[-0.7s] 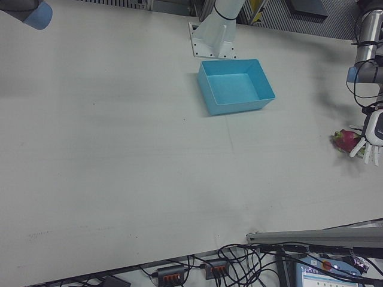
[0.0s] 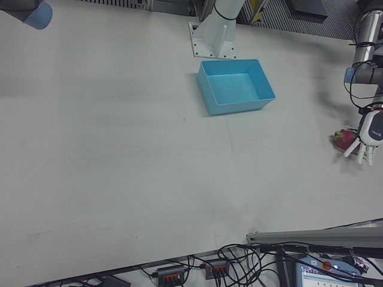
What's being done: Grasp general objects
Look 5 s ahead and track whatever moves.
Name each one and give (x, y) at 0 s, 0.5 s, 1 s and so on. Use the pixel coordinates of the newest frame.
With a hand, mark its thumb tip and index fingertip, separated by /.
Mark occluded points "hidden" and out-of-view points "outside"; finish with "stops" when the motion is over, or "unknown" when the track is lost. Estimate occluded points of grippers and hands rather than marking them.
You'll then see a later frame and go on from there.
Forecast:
pink dragon fruit: (348, 142) (347, 141) (348, 139) hidden hidden hidden hidden hidden (361, 101) (328, 87) (294, 74)
white robot hand: (346, 127)/(345, 155) (348, 129)/(344, 154) (351, 131)/(346, 150) outside outside outside outside outside (376, 86)/(364, 106) (344, 72)/(328, 92) (309, 61)/(292, 79)

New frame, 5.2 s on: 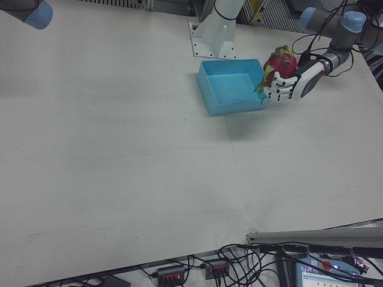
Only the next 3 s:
pink dragon fruit: (279, 69) (269, 63) (261, 58) (260, 57) (259, 56) (240, 69) (227, 77)
white robot hand: (294, 56)/(276, 74) (284, 52)/(265, 67) (276, 49)/(257, 62) (274, 48)/(257, 60) (273, 48)/(256, 59) (266, 49)/(254, 62) (262, 50)/(252, 64)

